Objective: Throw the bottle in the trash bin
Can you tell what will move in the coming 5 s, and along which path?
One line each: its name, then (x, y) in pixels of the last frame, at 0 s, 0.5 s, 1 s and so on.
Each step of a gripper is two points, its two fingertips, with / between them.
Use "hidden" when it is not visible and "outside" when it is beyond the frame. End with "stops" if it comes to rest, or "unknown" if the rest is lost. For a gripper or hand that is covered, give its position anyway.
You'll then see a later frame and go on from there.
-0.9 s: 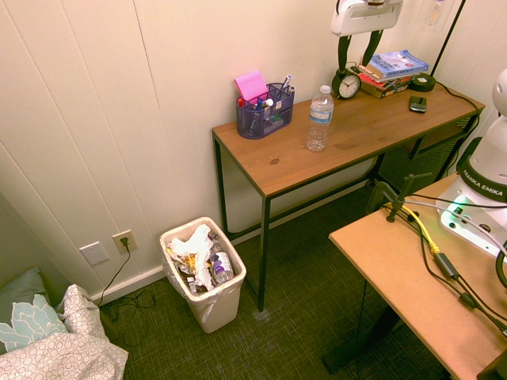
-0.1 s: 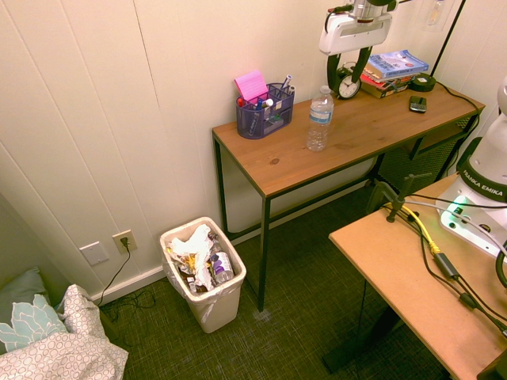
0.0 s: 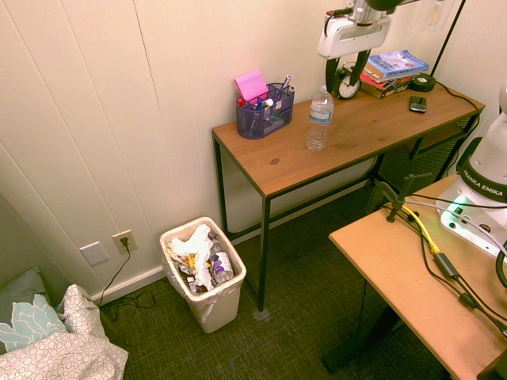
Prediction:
clear plastic water bottle with blue label: (319, 120) (319, 120) (319, 119) (321, 119) (322, 118) (306, 117) (271, 117) (236, 117) (209, 138) (203, 153) (202, 173)
white robot gripper with black fingers: (330, 93)/(351, 87) (323, 112)/(345, 103) (316, 128)/(340, 119) (314, 127)/(338, 118) (316, 125)/(335, 117) (302, 123)/(316, 115) (268, 121)/(283, 112) (235, 118)/(250, 108) (207, 134)/(221, 125) (199, 148)/(214, 142) (195, 145)/(213, 139)

